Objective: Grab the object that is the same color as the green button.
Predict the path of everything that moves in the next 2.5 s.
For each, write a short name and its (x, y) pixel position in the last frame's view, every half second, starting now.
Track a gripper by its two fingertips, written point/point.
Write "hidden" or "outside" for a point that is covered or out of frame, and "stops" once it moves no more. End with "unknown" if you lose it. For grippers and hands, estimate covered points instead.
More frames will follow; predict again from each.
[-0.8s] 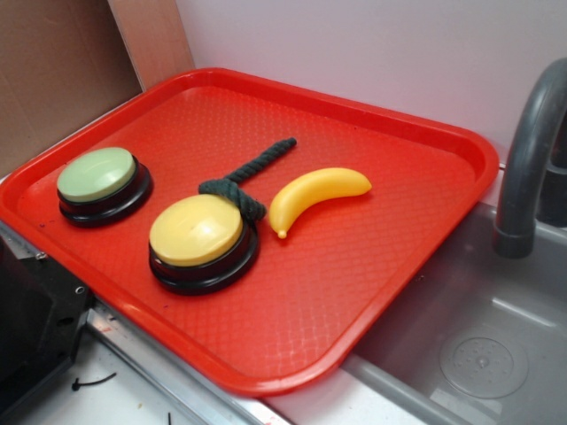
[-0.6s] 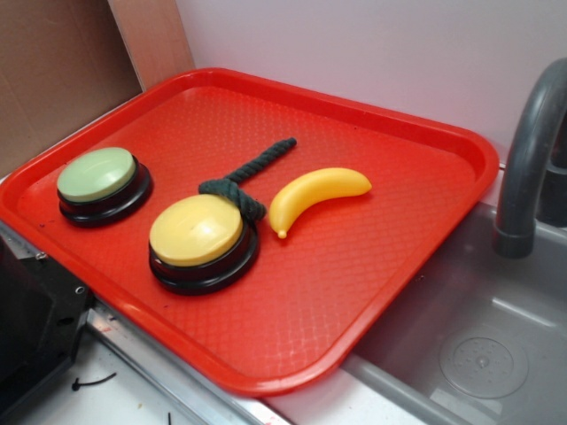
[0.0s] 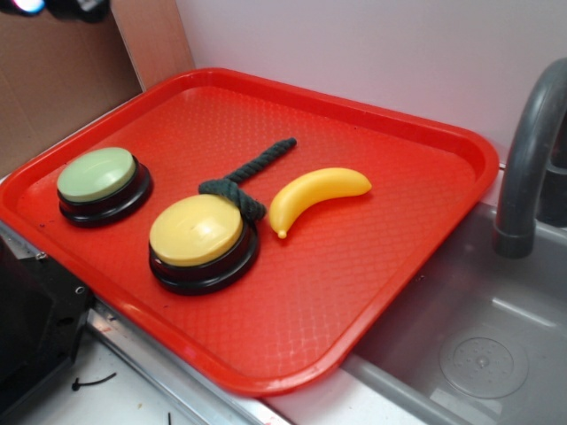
dark green twisted rope: (245, 179) (245, 179) (245, 179) (245, 179) (246, 179) (235, 170)
robot's right gripper: (47, 14)/(99, 19) (158, 80)/(219, 87) (224, 140)/(277, 148) (245, 168)/(295, 181) (258, 171)/(282, 177) (252, 162)/(267, 166)

